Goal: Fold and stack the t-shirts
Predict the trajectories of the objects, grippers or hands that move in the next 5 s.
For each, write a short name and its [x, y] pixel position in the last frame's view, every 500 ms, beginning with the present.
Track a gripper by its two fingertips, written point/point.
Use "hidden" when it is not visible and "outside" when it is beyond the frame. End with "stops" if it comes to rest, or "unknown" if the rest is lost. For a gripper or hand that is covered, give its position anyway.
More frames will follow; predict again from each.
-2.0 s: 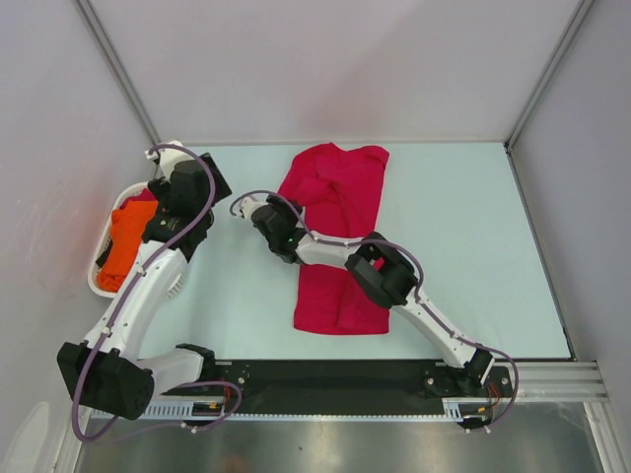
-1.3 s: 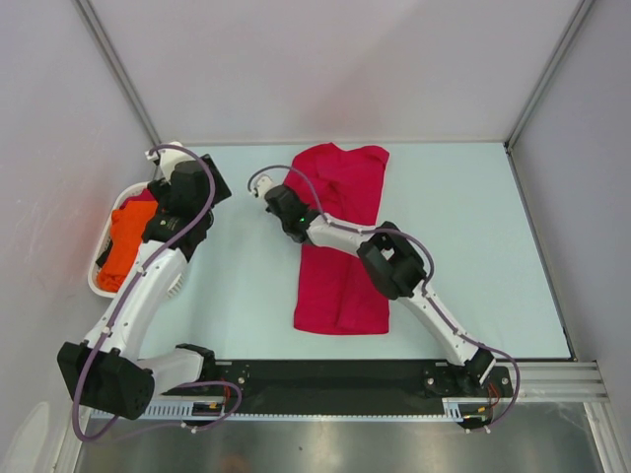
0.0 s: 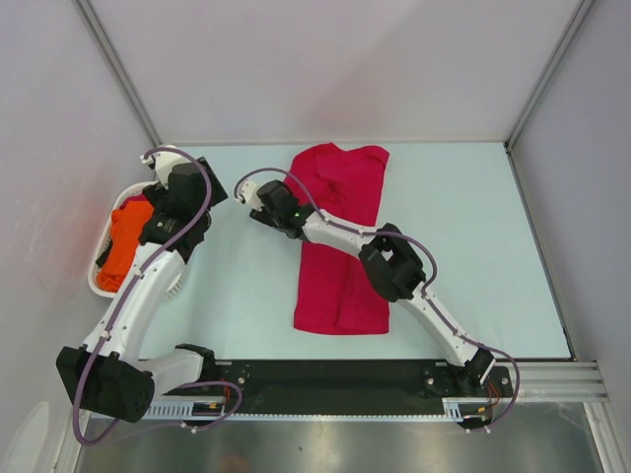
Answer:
robot's left gripper: [175, 204]/[208, 186] [180, 205]/[212, 187] [178, 205]/[211, 186] [184, 213]/[216, 194] [193, 214]/[225, 197] [219, 218]/[252, 205] [227, 218]/[260, 207] [251, 243]/[282, 236] [275, 279]/[302, 272] [307, 289]/[332, 284] [292, 305]/[318, 296]
robot's right gripper: [276, 216]/[284, 200] [280, 214]/[289, 197] [299, 194]/[299, 194] [322, 143]/[323, 143] [347, 152]/[348, 151] [376, 153]/[377, 153] [380, 160]/[398, 158] [419, 169]/[439, 174] [399, 275]/[418, 286] [382, 296]/[396, 308] [376, 323]/[387, 336]

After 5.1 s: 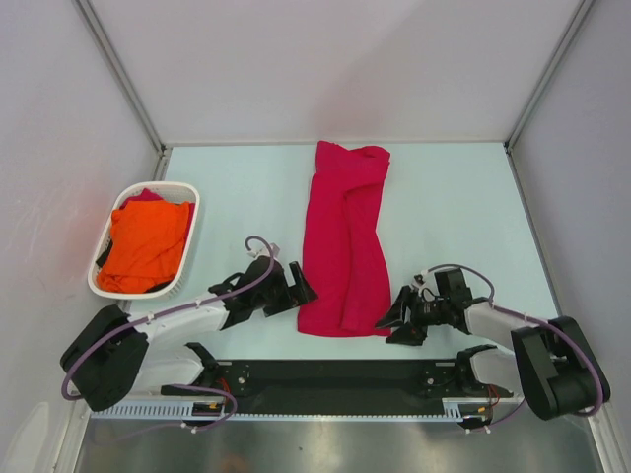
crimson t-shirt: [345, 241] [346, 241] [346, 241] [345, 243] [344, 239] [343, 229] [342, 217] [342, 213] stops
robot's left gripper: [290, 307]/[316, 297] [311, 306]/[336, 298] [312, 311]/[336, 303] [316, 316]/[316, 316] [298, 310]/[298, 310] [309, 289]/[309, 289] [299, 259]/[299, 259] [313, 239]/[313, 239] [287, 228]/[317, 225] [272, 228]/[272, 228] [268, 247]/[268, 247]
robot's right gripper: [376, 327]/[387, 340] [378, 330]/[391, 343] [377, 324]/[387, 333] [378, 321]/[378, 321] [389, 303]/[389, 303] [383, 293]/[383, 293] [370, 254]/[370, 254] [362, 240]/[362, 240] [358, 216]/[378, 222] [358, 222]/[358, 222] [328, 256]/[328, 256]

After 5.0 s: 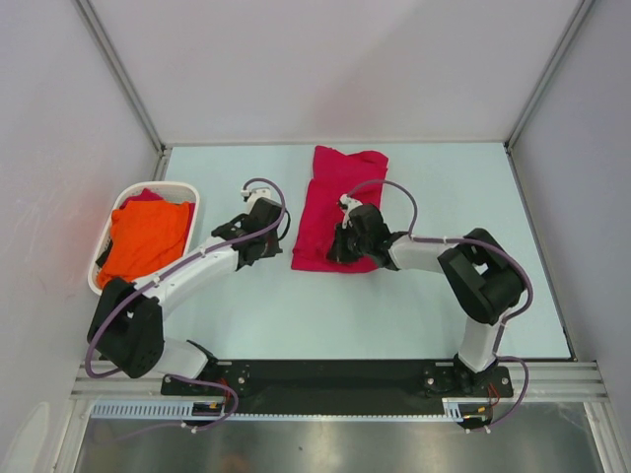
robot's left gripper: [268, 247]/[268, 247] [268, 249]/[268, 249] [268, 254]/[268, 254] [271, 260]/[271, 260] [273, 265]/[273, 265] stops
robot's right gripper: [328, 256]/[328, 256] [332, 233]/[332, 233] [345, 225]/[345, 225] [330, 237]/[330, 237] [319, 254]/[319, 254] [313, 260]/[313, 260] [313, 221]/[313, 221] [318, 240]/[318, 240] [332, 238]/[332, 238] [328, 233]/[328, 233] [340, 199]/[340, 199]

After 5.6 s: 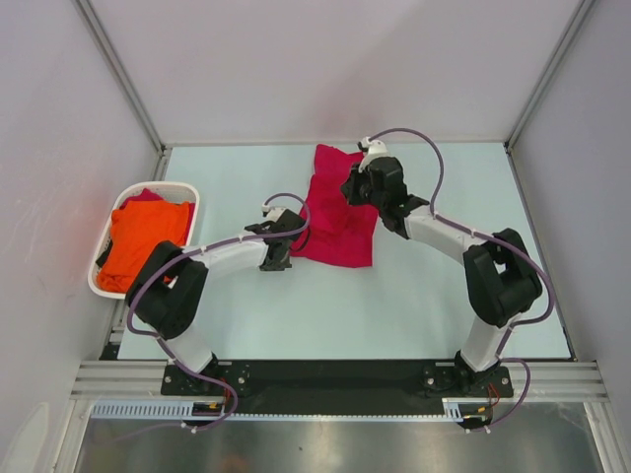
crimson t-shirt: [341, 208] [341, 208] [341, 208] [342, 204] [342, 204] [341, 205] [341, 205] [340, 205] [342, 210] [353, 224] [353, 225]
robot's left gripper: [273, 265]/[273, 265] [274, 265]/[274, 265] [274, 265]/[274, 265] [273, 265]/[273, 265] [261, 257]/[276, 256] [264, 230]/[295, 227] [271, 233]/[301, 230] [284, 239]/[288, 239] [291, 252]/[291, 252] [320, 279]/[320, 279] [286, 288]/[319, 289]
robot's right gripper: [342, 188]/[342, 188] [336, 231]/[336, 231] [332, 245]/[332, 245] [330, 202]/[330, 202] [351, 211]/[361, 210] [404, 210]/[427, 219] [375, 245]/[388, 256] [352, 247]/[353, 247] [368, 255]/[368, 255] [390, 264]/[390, 264] [385, 262]/[416, 264]

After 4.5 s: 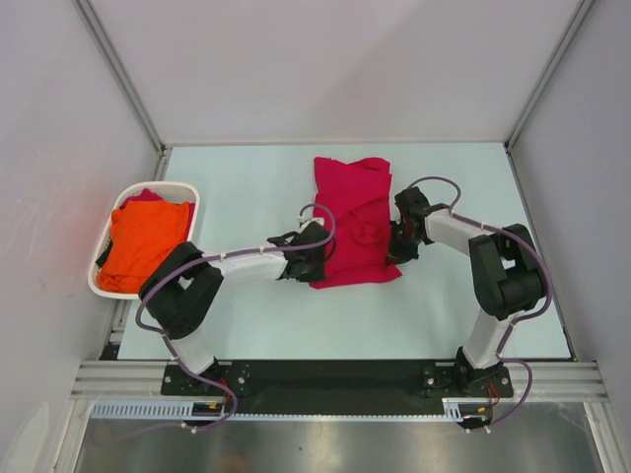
robot's left gripper: [320, 279]/[320, 279] [286, 287]/[319, 289] [288, 266]/[288, 266] [293, 265]/[293, 265] [292, 268]/[292, 268] [279, 271]/[298, 272] [281, 283]/[312, 282] [294, 278]/[324, 276] [277, 288]/[308, 283] [269, 277]/[300, 269] [295, 281]/[325, 277]
robot's right gripper: [390, 264]/[390, 264] [385, 262]/[416, 264] [380, 240]/[380, 240] [361, 256]/[361, 256] [360, 227]/[360, 227] [419, 210]/[432, 214] [402, 269]/[424, 281] [386, 263]/[402, 276] [378, 260]/[393, 272] stops

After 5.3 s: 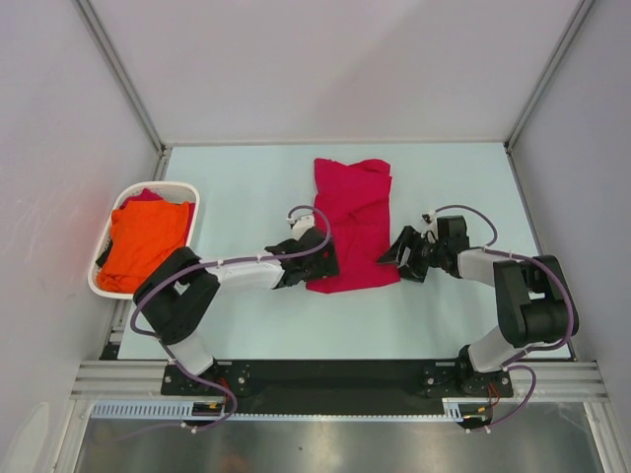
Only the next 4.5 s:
crimson t-shirt: [353, 227] [355, 228] [352, 231] [351, 214] [351, 207] [350, 202] stops
robot's left gripper: [308, 274]/[336, 269] [327, 273]/[327, 273] [318, 272]/[318, 272] [318, 238]/[318, 238] [324, 202]/[324, 202] [306, 193]/[335, 188] [292, 199]/[322, 195] [312, 193]/[312, 193] [331, 203]/[331, 203] [337, 168]/[337, 168]
robot's right gripper: [378, 263]/[393, 274] [388, 286]/[388, 286] [391, 275]/[391, 275] [385, 235]/[385, 235] [383, 187]/[383, 187] [378, 188]/[379, 188] [370, 184]/[396, 188] [384, 171]/[395, 172] [366, 189]/[366, 189] [354, 180]/[354, 180]

